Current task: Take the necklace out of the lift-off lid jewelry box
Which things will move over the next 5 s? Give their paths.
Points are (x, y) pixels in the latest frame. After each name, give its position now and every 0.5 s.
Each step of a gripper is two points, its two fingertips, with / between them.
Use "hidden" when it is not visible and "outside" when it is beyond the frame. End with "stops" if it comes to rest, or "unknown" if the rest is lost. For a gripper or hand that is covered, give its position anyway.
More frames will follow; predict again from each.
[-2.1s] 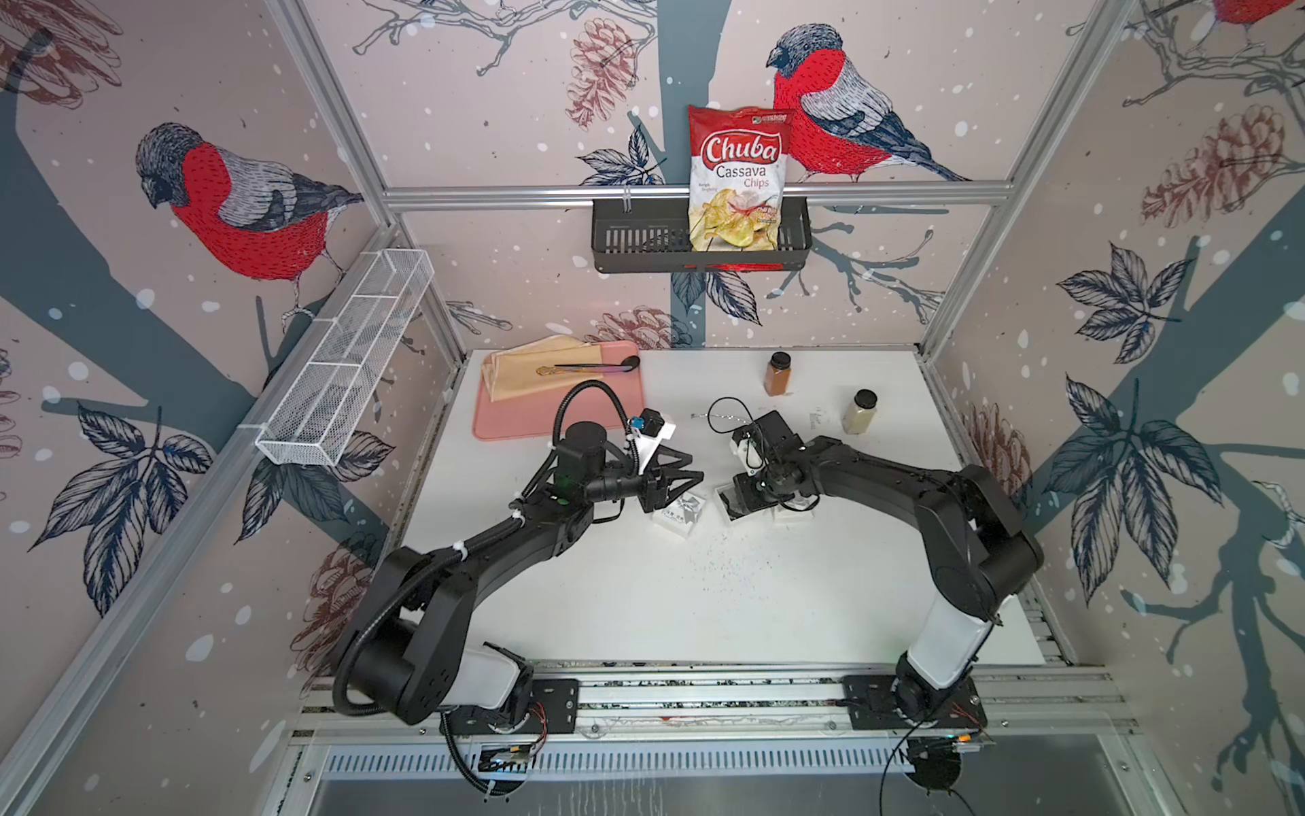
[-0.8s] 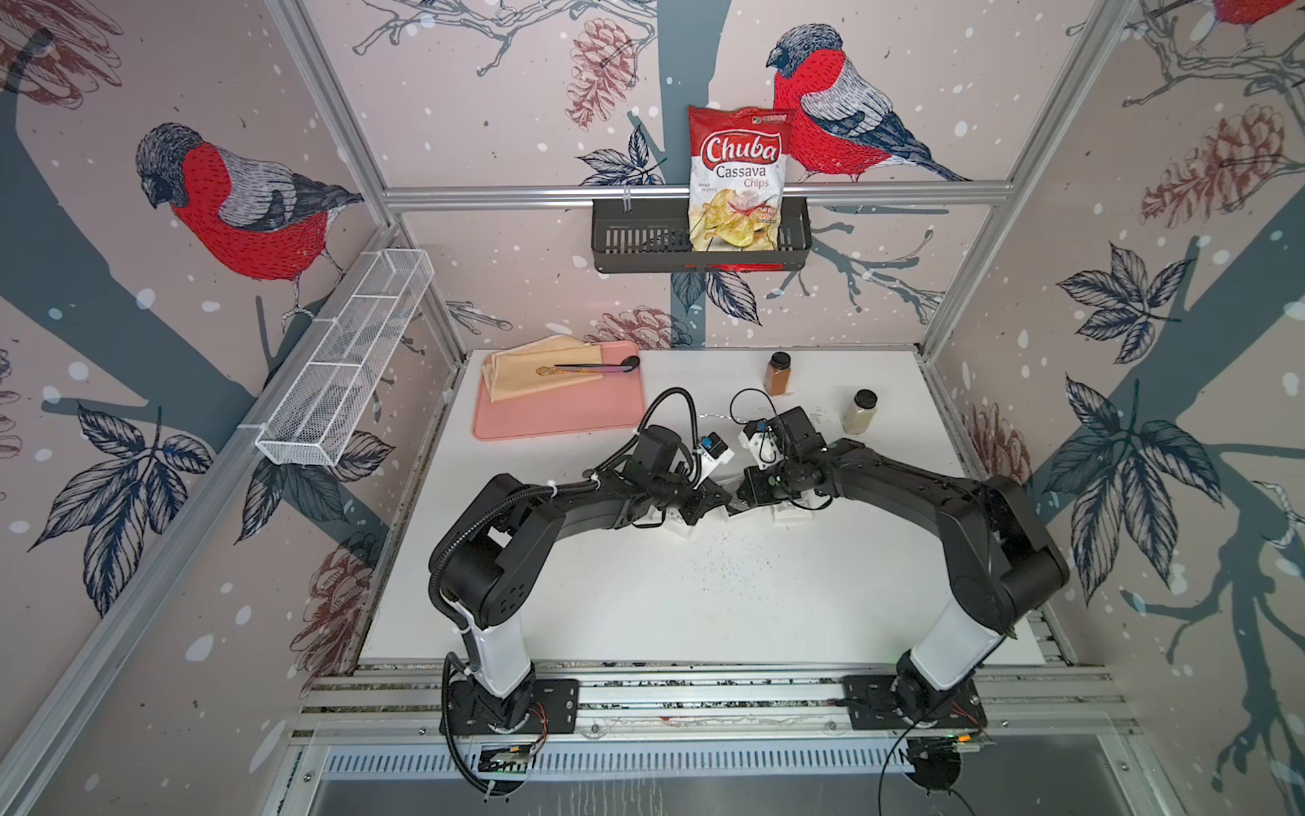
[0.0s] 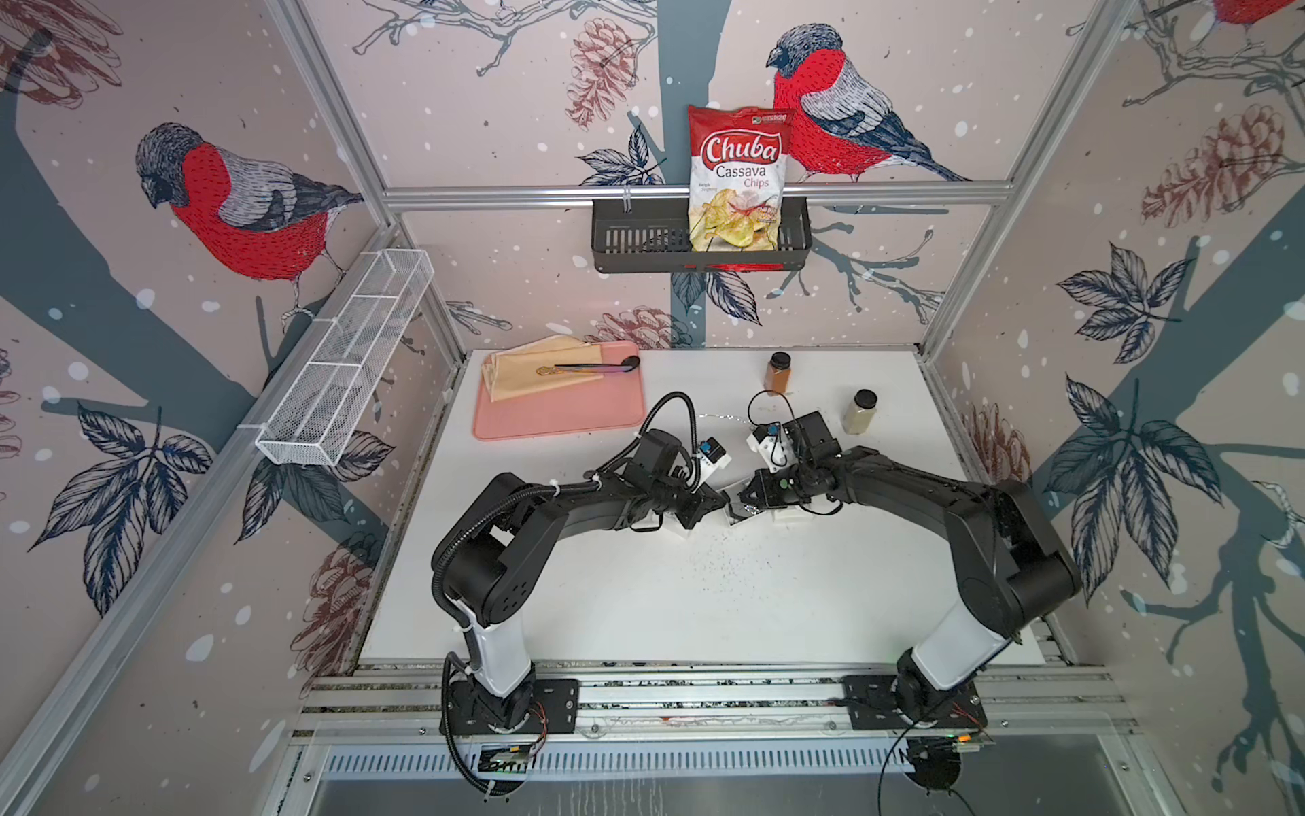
gray foam insert: (740, 500) (740, 500) (738, 496) (736, 494) (736, 486) (732, 477) (732, 477) (732, 477) (730, 471) (728, 463) (724, 447)
robot's left gripper: (724, 503)/(725, 503) (726, 495)/(727, 496) (722, 490)/(723, 491) (720, 500)/(720, 501) (713, 480)/(717, 485) (712, 461)/(722, 476) (716, 466)/(724, 480) (714, 464)/(725, 479) (721, 457)/(729, 467) (725, 461)/(726, 461) (718, 446)/(719, 447)
robot's right gripper: (741, 498)/(742, 498) (739, 499)/(740, 499) (734, 494)/(734, 494) (738, 489)/(739, 489) (738, 479)/(738, 479) (736, 467)/(737, 467) (732, 467)/(734, 466) (733, 466)/(735, 465) (732, 468)/(734, 467) (731, 466)/(739, 461) (745, 457)/(756, 451)

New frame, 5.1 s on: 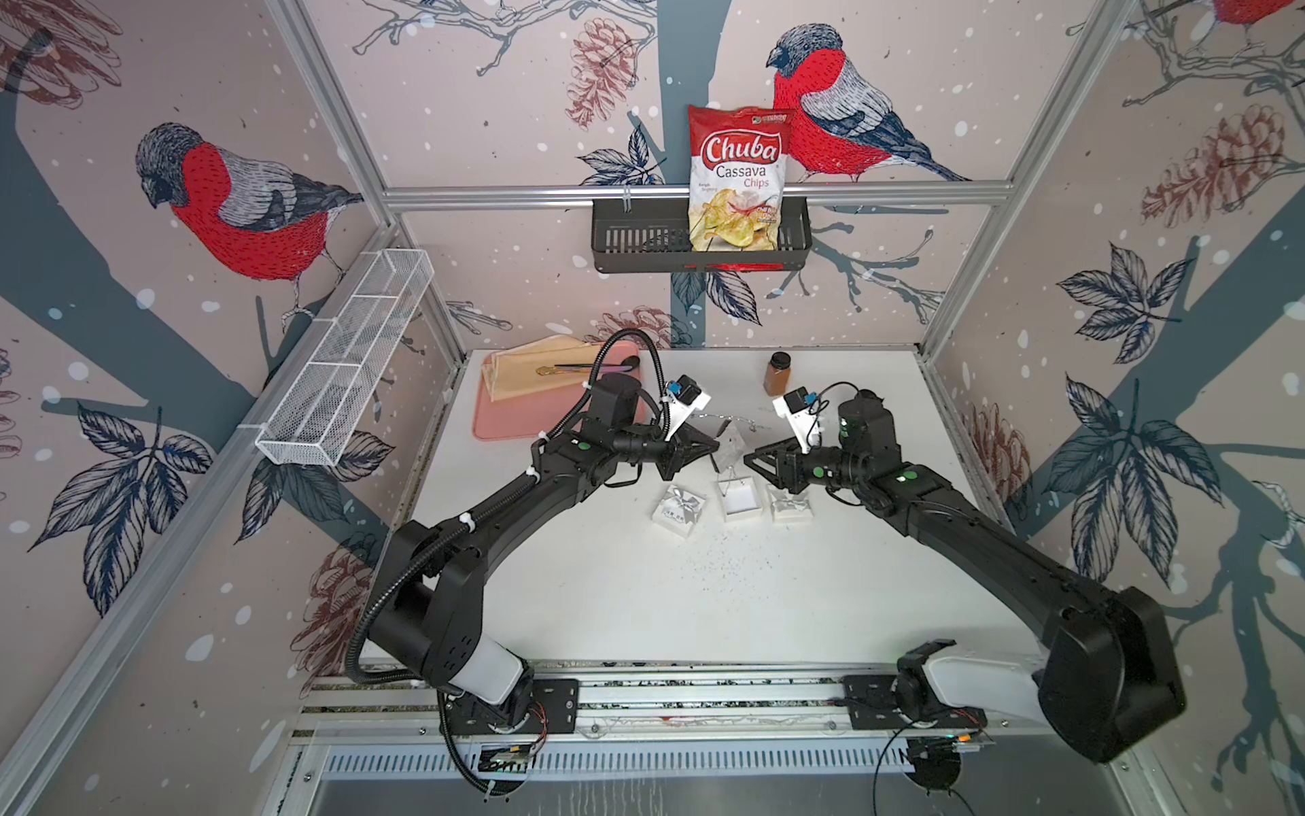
gray foam insert: (724, 445) (718, 441) (717, 441) (716, 441) (718, 441) (718, 443) (714, 450) (687, 433) (660, 416) (641, 415) (628, 418)
thin silver necklace: (716, 457) (708, 455) (707, 456) (705, 457) (705, 457) (708, 459) (721, 465) (726, 470) (728, 469) (714, 430) (699, 419)
robot's left gripper: (717, 445)/(718, 446) (705, 443)/(706, 445) (706, 447)/(706, 448) (706, 448)/(706, 450) (704, 443)/(704, 445) (703, 441)/(704, 443) (700, 447)/(701, 449) (687, 435)/(688, 437) (655, 408)/(656, 409) (631, 416)/(632, 417) (619, 424)/(621, 425)
robot's right gripper: (745, 459)/(755, 453) (736, 471)/(743, 462) (727, 472)/(732, 462) (723, 474)/(726, 465) (724, 478)/(726, 470) (723, 475)/(723, 475) (734, 461)/(734, 461) (735, 466)/(735, 465) (738, 454)/(738, 453) (717, 409)/(717, 409) (680, 393)/(681, 393)

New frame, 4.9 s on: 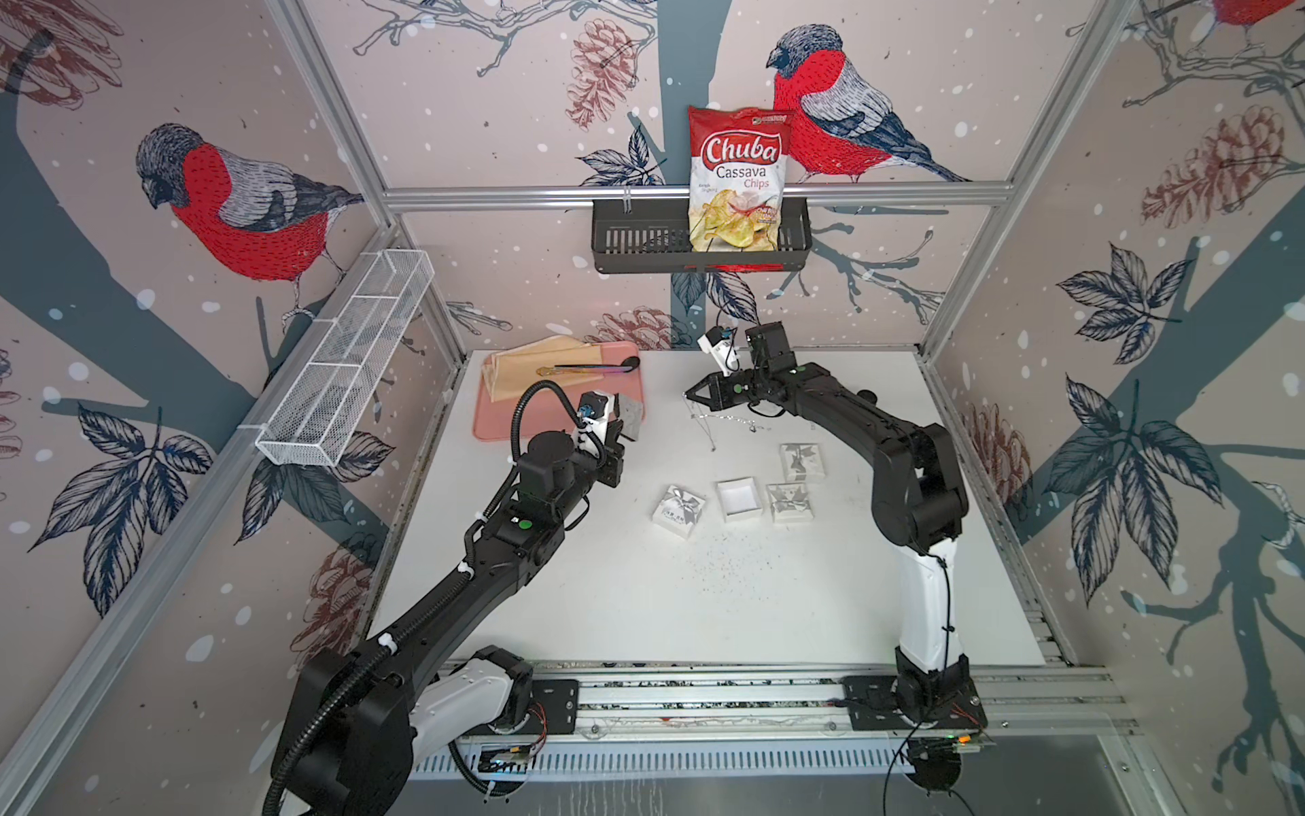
gray foam insert: (628, 418) (626, 418) (628, 420) (632, 422) (657, 428) (683, 434) (704, 455) (711, 463) (712, 461) (730, 439) (744, 479)
thin silver necklace: (705, 422) (671, 405) (686, 429) (699, 430) stops
robot's left gripper: (619, 422)/(621, 423) (618, 424)/(620, 425) (619, 425)/(621, 425) (622, 426)/(624, 426) (631, 427)/(633, 427) (668, 435)/(669, 437) (689, 462)/(690, 464) (693, 466)/(694, 468) (692, 463)/(693, 467) (654, 427)/(678, 453) (630, 439)/(659, 458)
robot's right gripper: (686, 394)/(687, 394) (672, 382)/(673, 382) (711, 429)/(711, 429) (740, 444)/(741, 444) (750, 446)/(765, 446) (740, 436)/(755, 434) (730, 448)/(731, 430) (721, 462)/(717, 447) (718, 456)/(718, 456) (741, 432)/(741, 432) (754, 474)/(755, 474)

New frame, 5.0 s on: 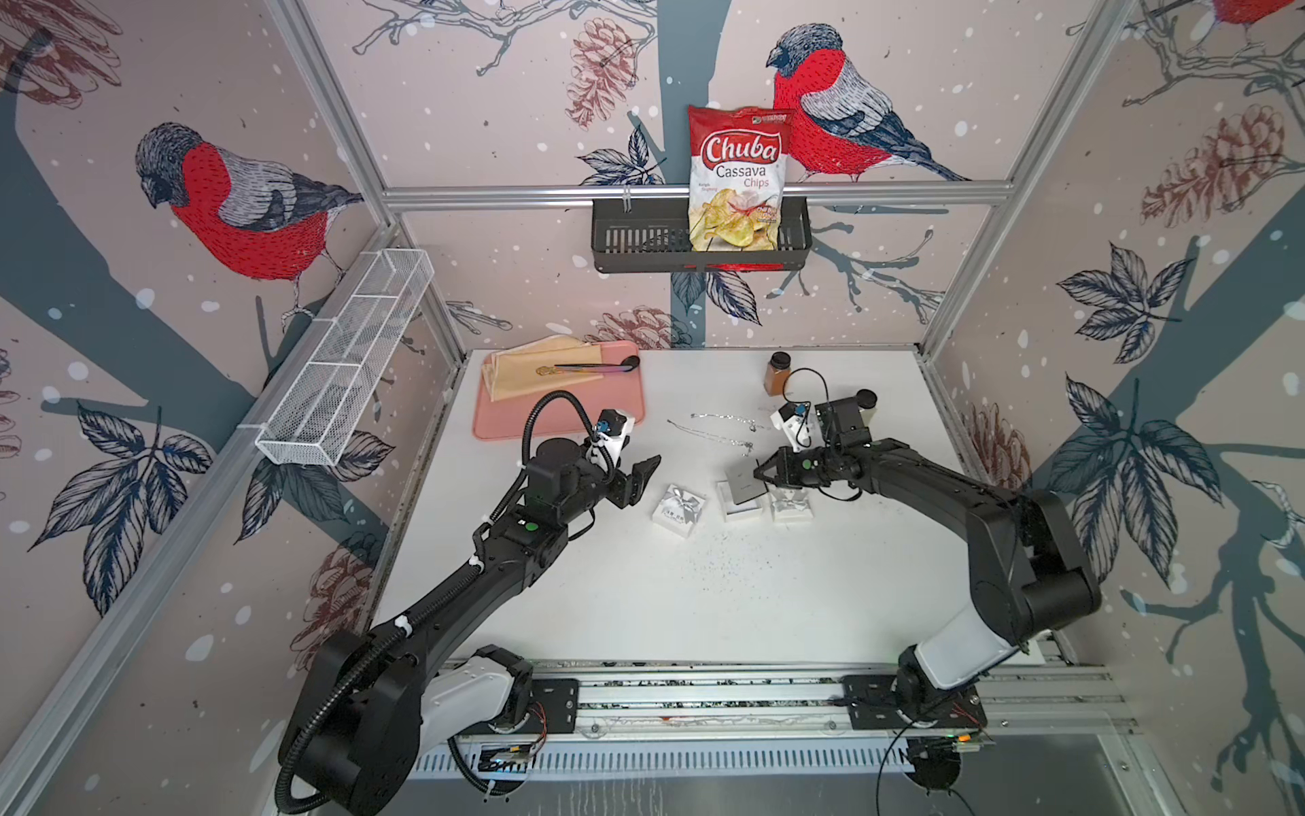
robot's left gripper: (630, 439)/(659, 458) (632, 438)/(660, 457) (665, 452)/(686, 472) (678, 455)/(696, 473) (691, 461)/(706, 477) (705, 473)/(715, 484) (722, 481)/(731, 491) (727, 495)/(733, 500) (728, 495)/(729, 496) stops

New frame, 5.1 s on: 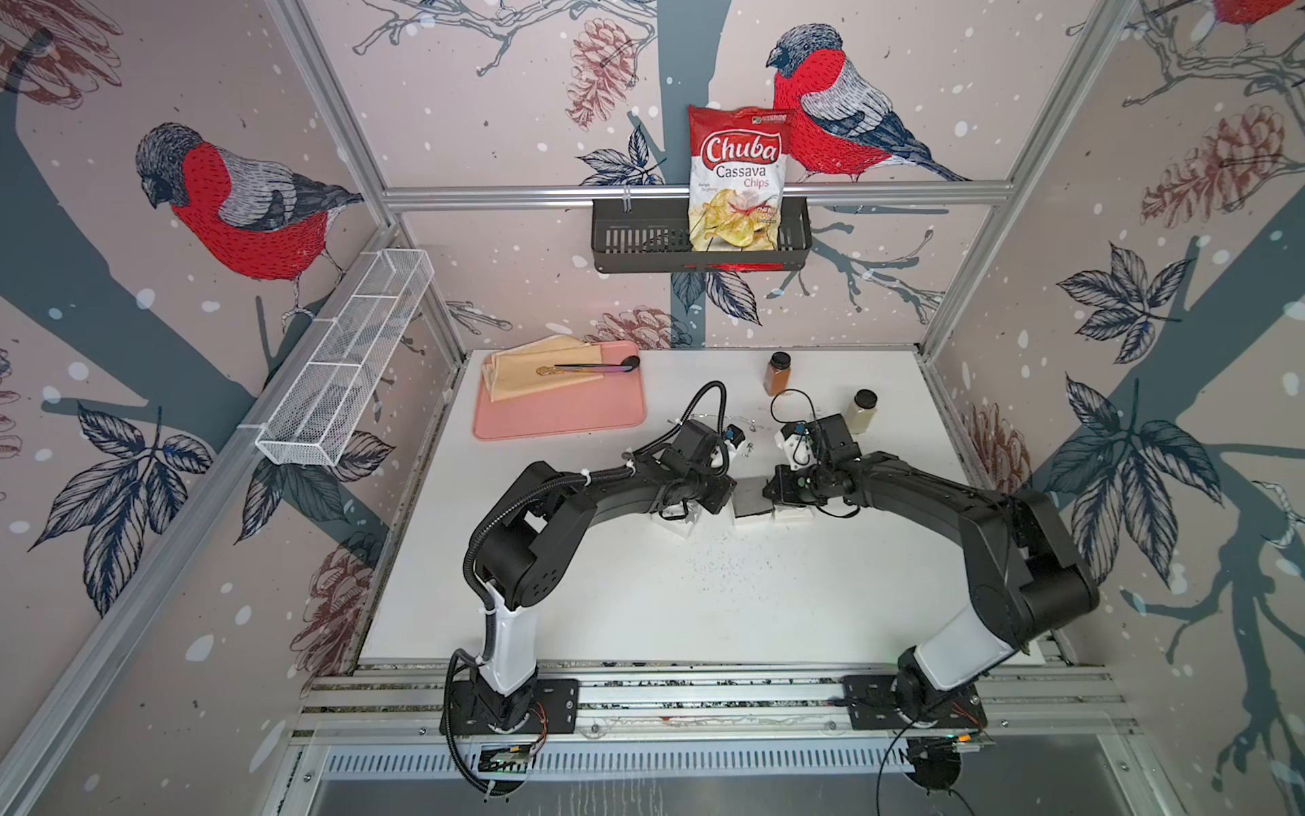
robot's left gripper: (730, 487)/(732, 489) (730, 489)/(734, 492) (723, 486)/(734, 495) (721, 496)/(731, 504) (719, 498)/(729, 505) (713, 490)/(723, 497) (700, 466)/(713, 474) (681, 456)/(699, 467) stops
robot's right gripper: (764, 493)/(764, 493) (758, 494)/(758, 494) (755, 494)/(755, 494) (748, 496)/(749, 496) (740, 493)/(756, 492) (750, 484)/(768, 482) (747, 486)/(755, 485) (743, 495)/(751, 494) (740, 484)/(748, 483) stops

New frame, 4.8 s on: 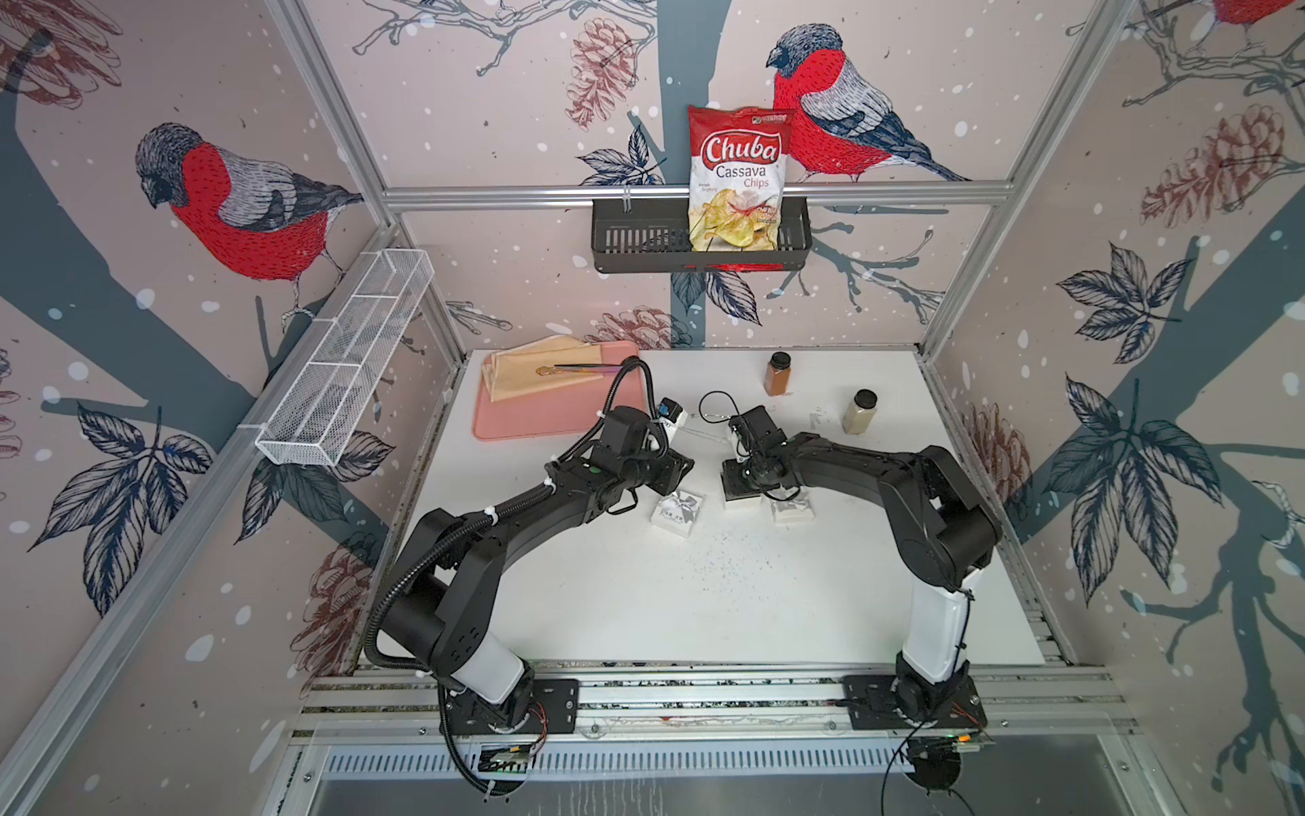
white lid with silver bow: (793, 502) (793, 502) (793, 502) (793, 502) (793, 502) (793, 502) (793, 502) (793, 502) (793, 502) (792, 499) (768, 477)
robot's left gripper: (675, 454)/(692, 464) (676, 451)/(693, 462) (676, 451)/(693, 461) (674, 452)/(691, 462) (656, 447)/(678, 458) (636, 443)/(661, 453) (629, 437)/(664, 451) stops
robot's right gripper: (728, 484)/(735, 483) (729, 478)/(736, 477) (717, 486)/(723, 485) (735, 474)/(740, 473) (737, 479)/(740, 478) (731, 475)/(744, 472) (760, 475)/(798, 469) (768, 498)/(810, 494) (769, 502)/(807, 499) (771, 502)/(804, 498) (750, 475)/(781, 470)

